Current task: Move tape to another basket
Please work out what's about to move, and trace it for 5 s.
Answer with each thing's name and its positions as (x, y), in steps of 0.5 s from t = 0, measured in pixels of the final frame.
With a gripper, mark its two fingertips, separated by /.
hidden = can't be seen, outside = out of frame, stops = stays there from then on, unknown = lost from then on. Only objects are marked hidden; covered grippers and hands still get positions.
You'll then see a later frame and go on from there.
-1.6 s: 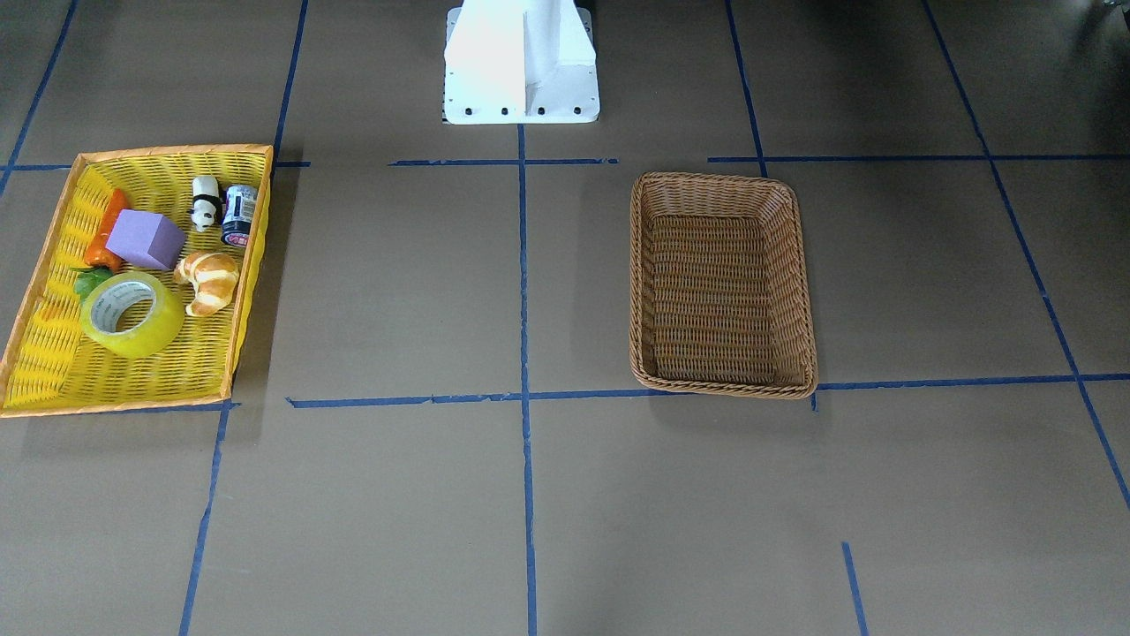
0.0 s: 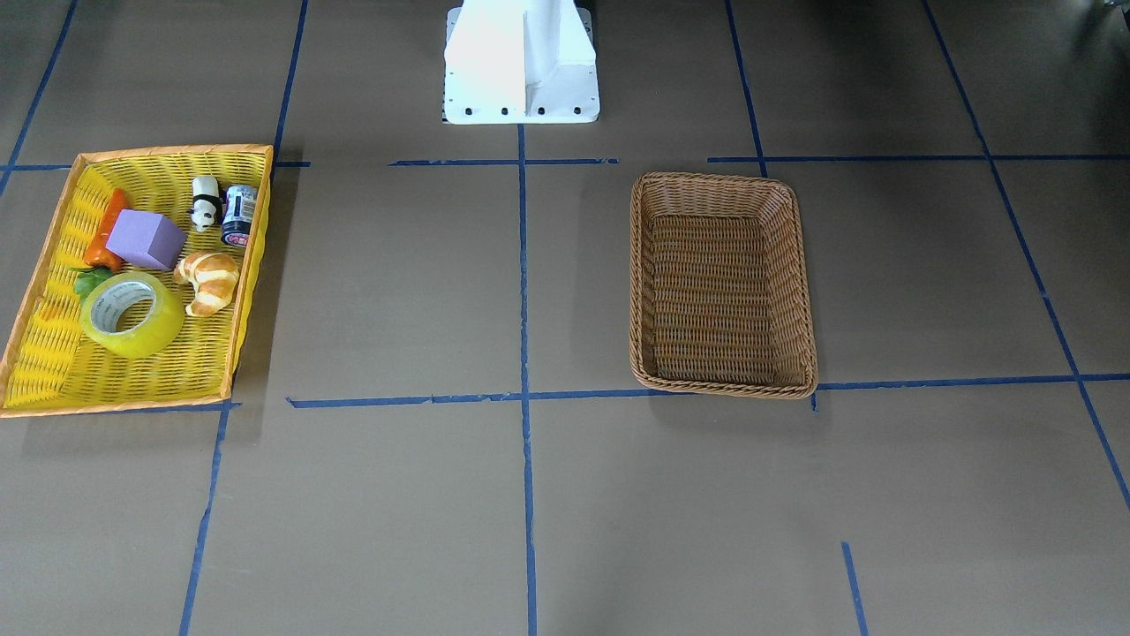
yellow tape roll: (132, 314) (132, 314) (132, 314) (132, 314) (132, 314) (132, 314) (132, 314) (130, 312) (127, 308) (131, 306) (156, 308)
robot's right gripper: outside outside outside (37, 293)/outside (113, 303)/(44, 316) (122, 306)/(54, 319) (135, 309)/(70, 320) (136, 312)/(73, 322) (113, 319)/(98, 321) (96, 313)/(82, 315) (109, 318)/(95, 321)

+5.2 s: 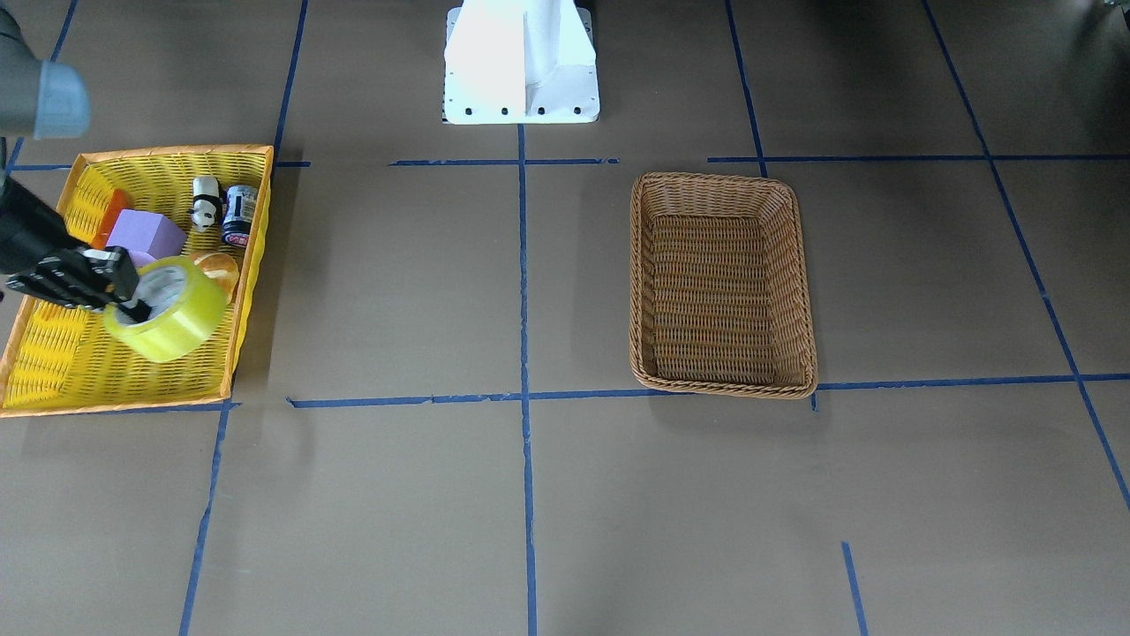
yellow tape roll: (166, 309) (310, 258) (415, 199) (493, 134) (534, 78) (551, 33) (558, 11) (562, 0) stops
robot's left gripper: outside (1127, 248)/(1071, 234) (910, 257)/(866, 247) (810, 226)/(776, 214) (763, 170)/(748, 153) (718, 101)/(727, 72) (669, 40)/outside (629, 15)/outside outside outside outside
robot's right gripper: (148, 316)/(135, 318) (302, 270)/(291, 271) (404, 211)/(393, 213) (493, 152)/(484, 157) (528, 94)/(522, 101) (544, 43)/(539, 52) (556, 6)/(552, 16) outside/(560, 2) outside/(561, 9) (566, 3)/(561, 12) (568, 8)/(563, 18)

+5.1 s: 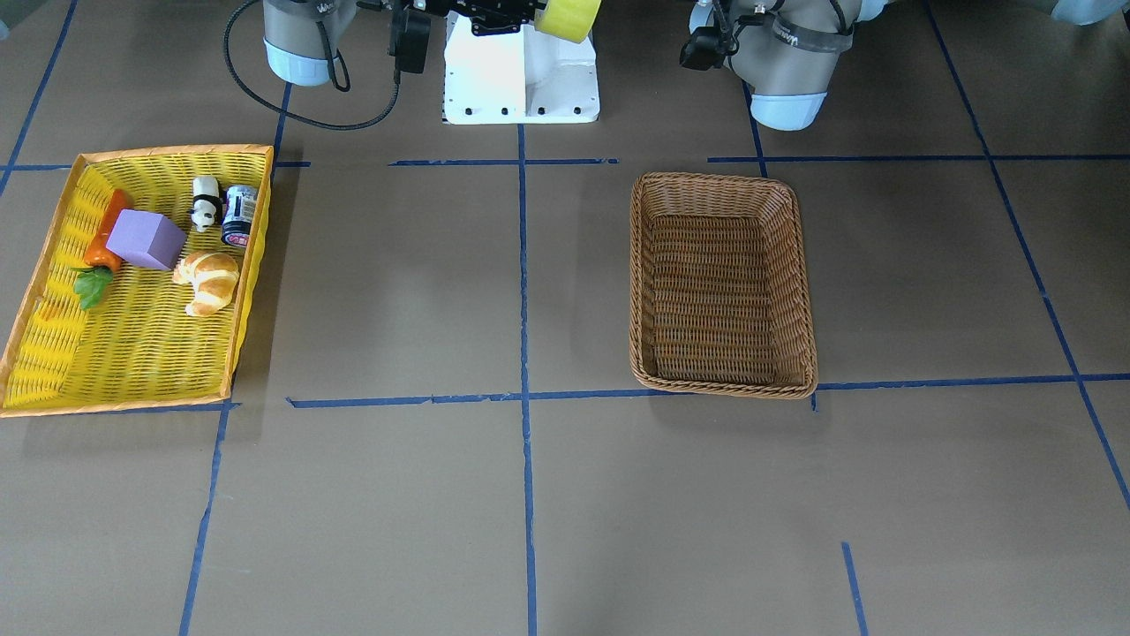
yellow tape roll: (570, 4) (573, 2) (575, 0) (604, 9) (643, 22) (673, 58) (701, 101) (715, 153) (717, 211) (733, 236) (739, 256)
robot's left gripper: outside outside outside outside outside (671, 42)/(668, 32) (679, 87)/(673, 79) (685, 144)/(676, 136) (679, 203)/(669, 198) (701, 238)/(690, 235) (705, 254)/(693, 251)
robot's right gripper: (568, 8)/(564, 18) (569, 8)/(564, 17) outside/(552, 28) outside/(545, 31) outside/(543, 35) (554, 7)/(532, 58) (533, 77)/(498, 121) (489, 150)/(434, 181) (377, 223)/(305, 241) (282, 251)/(200, 266) (209, 261)/(122, 278)

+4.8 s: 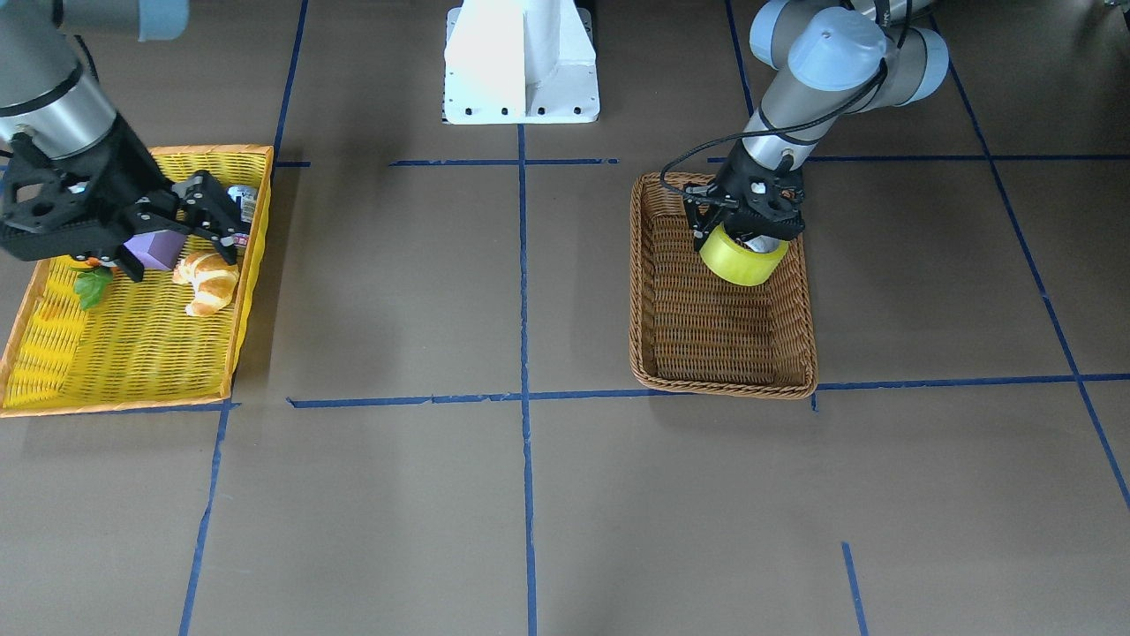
yellow tape roll: (743, 251) (732, 264) (721, 277) (712, 288) stops
robot's left gripper: (709, 249)/(696, 246) (703, 260)/(689, 256) (734, 264)/(687, 256) (824, 251)/(755, 237) (1036, 255)/(962, 239) outside/(1112, 256) outside outside stops
robot's right gripper: (234, 258)/(148, 275) (189, 263)/(102, 281) (169, 267)/(82, 285) (65, 271)/outside outside outside outside outside outside outside outside

